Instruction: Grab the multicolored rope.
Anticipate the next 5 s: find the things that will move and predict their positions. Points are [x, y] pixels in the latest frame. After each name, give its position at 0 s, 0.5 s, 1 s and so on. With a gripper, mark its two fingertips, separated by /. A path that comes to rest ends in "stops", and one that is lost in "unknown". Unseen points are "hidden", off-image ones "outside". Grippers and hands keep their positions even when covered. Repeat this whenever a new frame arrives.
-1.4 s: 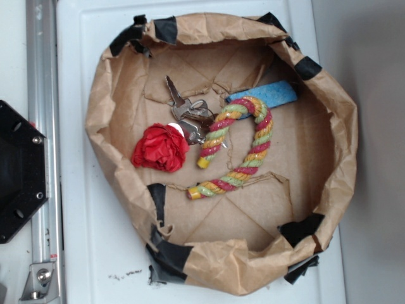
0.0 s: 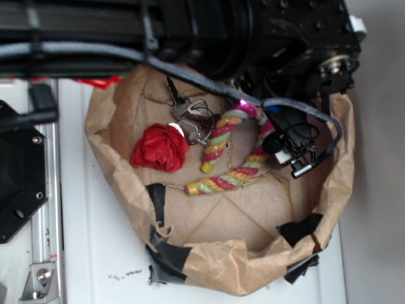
multicolored rope: [233, 149] [233, 149] [233, 148] [237, 149] [245, 150] [253, 151] [259, 150] [261, 149] [260, 155] [259, 162] [254, 164]
bunch of metal keys: [192, 116] hidden hidden hidden hidden hidden [221, 137] [221, 137] [220, 135] [219, 133] [218, 132]
red paper flower: [160, 148] [159, 148] [159, 148] [157, 145] [156, 140] [155, 134] [154, 133] [154, 133] hidden hidden hidden
black robot gripper: [246, 103]/[273, 117] [229, 115]/[252, 111] [212, 127]/[230, 106] [211, 134]/[227, 105] [220, 137]/[237, 106] [229, 140]/[246, 107] [238, 141]/[251, 107] [242, 142]/[253, 107] [247, 156]/[258, 124] [253, 174]/[265, 143] [252, 182]/[265, 153]

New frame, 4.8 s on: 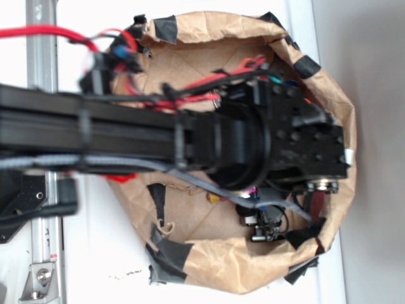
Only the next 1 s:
multicolored rope: [258, 166] [249, 162] [239, 158]
black robot gripper: [256, 185]/[269, 155] [245, 177]/[258, 149] [234, 170]/[247, 143]

